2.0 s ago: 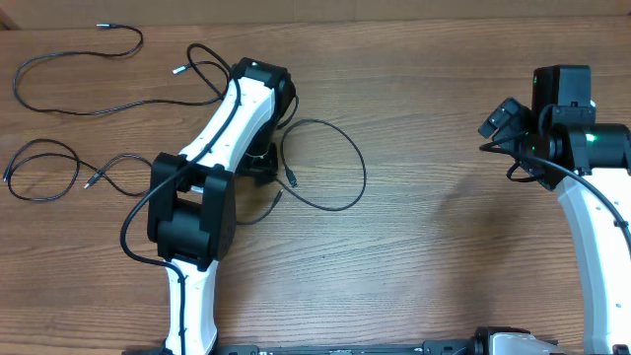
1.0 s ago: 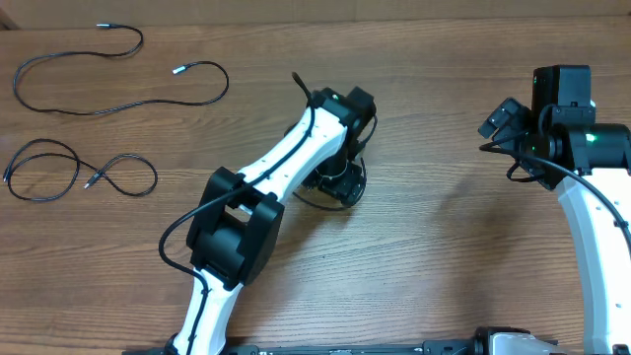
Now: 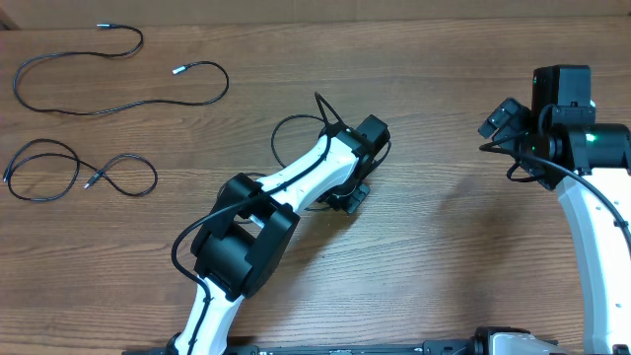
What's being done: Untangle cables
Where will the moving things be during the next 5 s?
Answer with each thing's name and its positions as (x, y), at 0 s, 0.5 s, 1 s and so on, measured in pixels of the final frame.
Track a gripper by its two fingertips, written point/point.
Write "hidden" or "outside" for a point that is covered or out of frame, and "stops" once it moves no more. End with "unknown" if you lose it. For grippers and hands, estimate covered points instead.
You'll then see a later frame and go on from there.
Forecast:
robot's left gripper: (336, 203)/(336, 203) (356, 158)/(356, 159) (315, 145)/(338, 153) (309, 164)/(353, 182) (292, 169)/(332, 192) (305, 178)/(336, 208) (303, 178)/(333, 208) (304, 178)/(333, 208) (305, 177)/(335, 208) (307, 176)/(338, 206) (307, 187)/(332, 213)

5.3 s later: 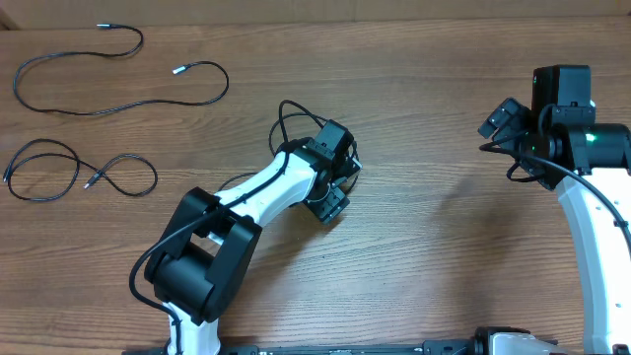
robot's left gripper: (309, 188)/(331, 212) (319, 201)/(319, 201) (330, 178)/(330, 178) (282, 183)/(308, 187) (278, 203)/(306, 198) (291, 201)/(317, 196) (301, 191)/(329, 200) (313, 188)/(337, 216) (314, 189)/(332, 219) (316, 199)/(316, 199) (317, 199)/(317, 199)

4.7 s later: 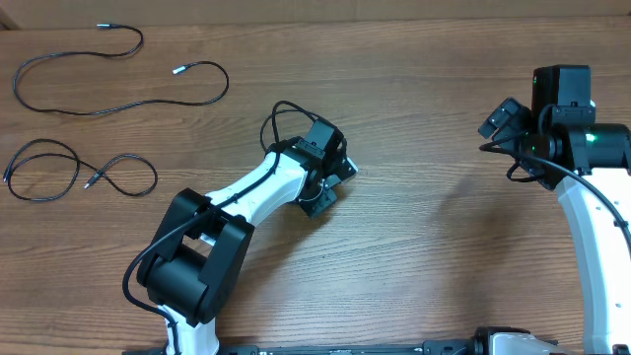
black cable with dark plugs: (278, 176) (285, 176) (292, 177) (297, 178) stops
robot's left gripper: (316, 199)/(317, 199) (319, 207)/(319, 207) (337, 196)/(337, 196) (344, 175)/(344, 175) (322, 186)/(338, 197) (338, 210)/(350, 226) (342, 207)/(342, 207) (347, 183)/(347, 183) (317, 165)/(317, 165) (295, 162)/(296, 162) (294, 162)/(296, 162)
robot's right gripper: (495, 126)/(539, 162) (495, 126)/(539, 162) (495, 126)/(539, 162) (495, 126)/(539, 162) (489, 125)/(535, 157) (474, 126)/(518, 158) (473, 126)/(516, 158) (417, 153)/(452, 181) (356, 189)/(383, 206) (358, 197)/(384, 208) (351, 193)/(371, 201)

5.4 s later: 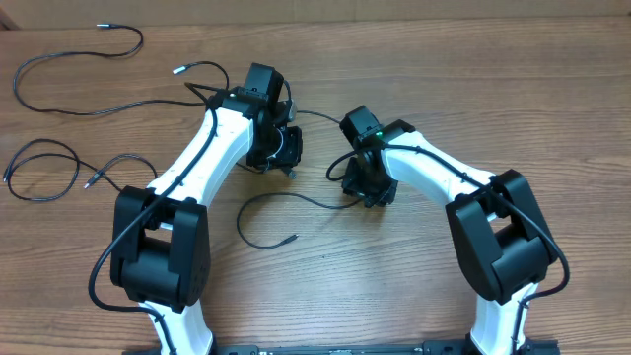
black cable with dark plugs: (301, 181) (301, 181) (295, 182) (281, 184) (281, 184) (283, 184) (283, 184) (283, 184) (288, 186) stops
robot's left gripper: (293, 162)/(296, 162) (293, 163)/(296, 163) (293, 165)/(295, 165) (290, 162)/(294, 161) (298, 174)/(319, 178) (331, 197)/(349, 211) (330, 194)/(331, 195) (331, 195)/(331, 196) (344, 185)/(344, 185) stops
robot's right gripper: (355, 195)/(371, 201) (362, 201)/(380, 207) (364, 201)/(364, 201) (323, 185)/(323, 185) (357, 191)/(380, 202) (421, 157)/(452, 188) (422, 153)/(453, 184) (423, 131)/(452, 160) (423, 130)/(452, 159) (423, 129)/(452, 158) (397, 139)/(424, 168)

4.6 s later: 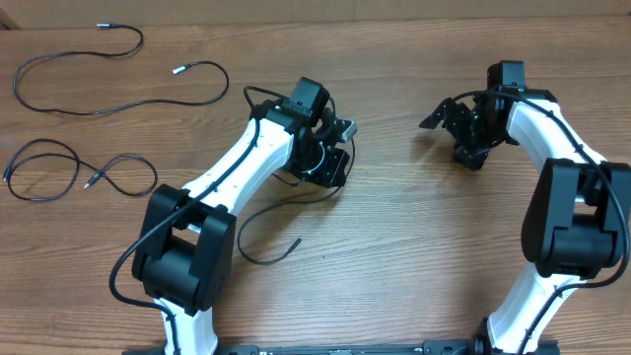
black cable with dark plugs: (292, 187) (293, 188) (294, 188) (295, 188) (296, 188) (298, 187) (288, 175) (269, 150) (255, 157) (236, 160) (221, 176)
robot's left gripper: (344, 182)/(344, 182) (346, 182)/(346, 182) (347, 181)/(347, 181) (343, 179)/(354, 182) (343, 179)/(348, 181) (343, 177)/(344, 177) (320, 137)/(320, 137) (262, 100)/(262, 100) (236, 100)/(237, 100) (201, 91)/(202, 91) (155, 108)/(155, 107)
robot's right gripper: (423, 126)/(452, 156) (375, 143)/(404, 169) (347, 156)/(359, 166) (349, 162)/(349, 162) (346, 161)/(346, 162) (335, 147)/(364, 174) (391, 128)/(418, 159) stops

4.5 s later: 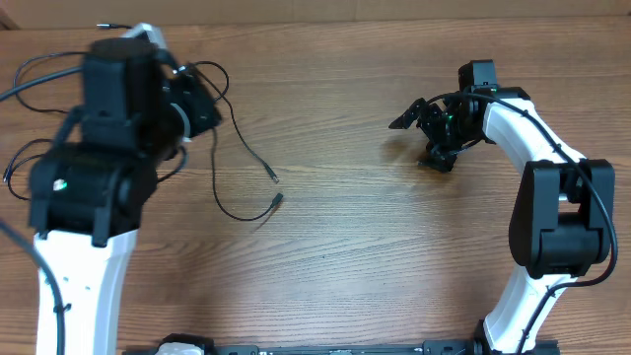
black cable with dark plugs: (236, 160) (221, 176) (206, 192) (188, 207) (157, 219) (127, 228) (102, 236) (89, 239) (83, 240) stops
robot's left gripper: (201, 91)/(202, 91) (155, 108)/(155, 107) (197, 134)/(197, 134) (133, 174)/(133, 174) (66, 192)/(66, 191) (22, 204)/(22, 203) outside outside outside outside outside/(5, 273)

